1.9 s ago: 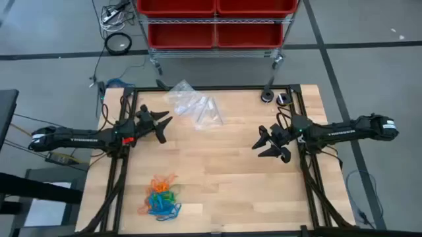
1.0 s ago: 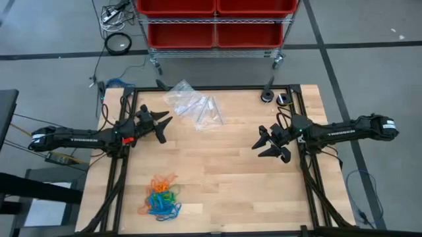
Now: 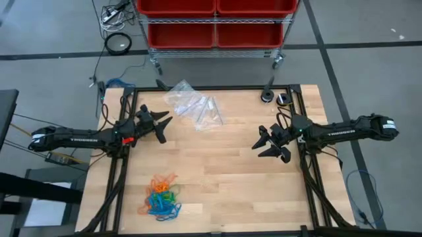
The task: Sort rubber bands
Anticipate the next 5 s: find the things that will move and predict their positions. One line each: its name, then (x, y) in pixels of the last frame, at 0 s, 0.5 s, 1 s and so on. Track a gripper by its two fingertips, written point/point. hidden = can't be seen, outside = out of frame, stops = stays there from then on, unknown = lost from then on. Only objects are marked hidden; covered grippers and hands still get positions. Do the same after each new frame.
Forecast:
robot's right gripper: (258, 155)/(252, 149) (258, 155)/(252, 149) (258, 155)/(252, 149) (258, 155)/(252, 149) (258, 155)/(252, 149) (258, 155)/(252, 149) (258, 155)/(252, 149) (253, 142)/(250, 134) (252, 127)/(251, 119) (252, 118)/(253, 112) (243, 131)/(242, 124)

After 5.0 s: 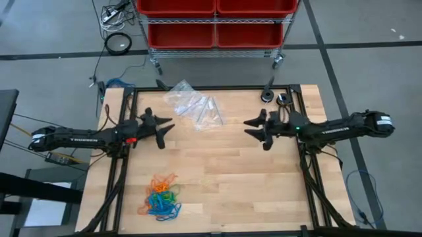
robot's left gripper: (173, 120)/(175, 126) (172, 130)/(174, 137) (166, 151)/(166, 158) (159, 172)/(157, 180) (151, 187)/(149, 196) (149, 193)/(147, 207) (155, 193)/(154, 207) (161, 196)/(161, 199) (166, 195)/(166, 196) (166, 195)/(166, 196) (169, 197)/(169, 198)
robot's right gripper: (243, 131)/(242, 124) (220, 153)/(217, 144) (214, 168)/(210, 157) (206, 185)/(201, 175) (200, 190)/(196, 180) (199, 187)/(195, 176) (199, 186)/(195, 177) (201, 187)/(199, 180) (205, 194)/(203, 188) (190, 200)/(186, 189) (178, 205)/(174, 193)

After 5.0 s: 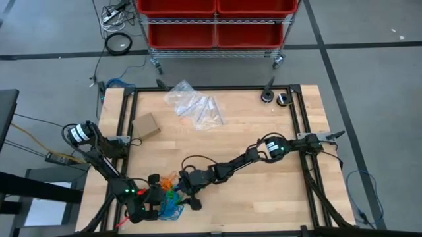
bunch of green rubber bands: (172, 194) (173, 193) (176, 187) (186, 166) (202, 144) (207, 152) (210, 154) (211, 155) stops
bunch of bright orange rubber bands: (166, 183) (168, 183) (172, 180) (184, 166) (201, 148) (208, 160) stops
robot's left gripper: (169, 197)/(169, 198) (175, 195)/(175, 196) (181, 188)/(181, 189) (192, 161)/(192, 162) (208, 141)/(208, 142) (212, 161)/(212, 162) (206, 154)/(206, 162) (191, 154)/(191, 163) (165, 185)/(163, 195) (146, 202)/(143, 212) (152, 206)/(152, 207)
robot's right gripper: (178, 205)/(174, 193) (175, 199)/(174, 195) (178, 188)/(178, 188) (189, 161)/(189, 160) (208, 143)/(208, 143) (214, 157)/(214, 157) (217, 158)/(219, 152) (213, 164)/(215, 156) (204, 199)/(202, 190) (201, 200)/(198, 191) (199, 197)/(197, 188)

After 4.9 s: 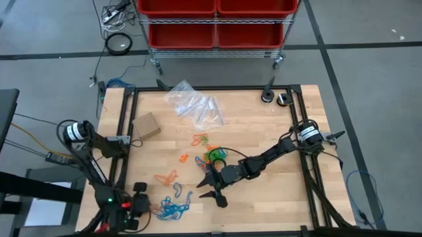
bunch of blue rubber bands: (171, 210) (172, 209) (173, 208) (173, 208) (173, 208) (175, 208) (177, 207) (177, 203) (181, 193) (190, 180) (203, 166)
pale orange rubber band: (150, 209) hidden hidden (173, 195) (173, 195) (173, 195) (173, 195) hidden hidden hidden hidden
robot's left gripper: (151, 204)/(150, 208) (169, 202)/(169, 203) (182, 192)/(182, 193) (175, 185)/(173, 196) (158, 205)/(156, 217) (163, 206)/(161, 218) (168, 200)/(168, 212) (176, 189)/(178, 199) (184, 190)/(184, 191) (199, 162)/(199, 163) (210, 154)/(210, 156)
robot's right gripper: (199, 197)/(197, 188) (201, 199)/(198, 191) (203, 200)/(200, 190) (201, 195)/(198, 184) (200, 193)/(198, 183) (197, 189)/(195, 179) (190, 203)/(187, 194) (181, 207)/(178, 199) (182, 196)/(182, 195) (197, 169)/(196, 169) (209, 157)/(210, 156)

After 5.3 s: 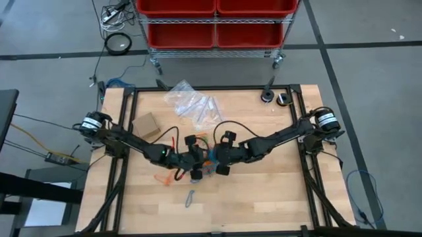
robot's left gripper: (208, 149)/(209, 157) (192, 151)/(193, 161) (175, 170)/(175, 179) (165, 173)/(166, 182) (168, 181)/(168, 182) (185, 168)/(185, 168) (198, 158)/(197, 163) (195, 137)/(197, 146) (199, 139)/(201, 147) (206, 151)/(206, 151) (197, 150)/(196, 154)
robot's right gripper: (215, 153)/(216, 149) (215, 159)/(218, 150) (217, 159)/(219, 150) (218, 159)/(219, 151) (218, 160)/(219, 152) (217, 161)/(218, 153) (219, 163)/(221, 156) (221, 166)/(222, 159) (222, 171)/(224, 163) stops

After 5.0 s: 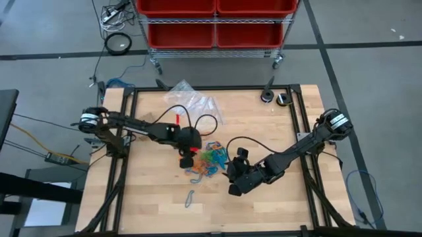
robot's left gripper: (197, 150)/(196, 154) (178, 152)/(179, 159) (197, 158)/(197, 159) (188, 154)/(188, 162) (180, 187)/(179, 197) (188, 199)/(188, 208) (193, 190)/(193, 190) (197, 175)/(197, 175) (201, 166)/(201, 169) (201, 159)/(201, 169) (185, 131)/(188, 141)
robot's right gripper: (223, 173)/(224, 165) (223, 174)/(225, 166) (222, 173)/(223, 165) (221, 172)/(222, 164) (221, 172)/(222, 164) (217, 174)/(218, 166) (216, 173)/(217, 165) (216, 174)/(217, 166) (219, 174)/(220, 166) (223, 166)/(225, 159) (225, 148)/(227, 142)

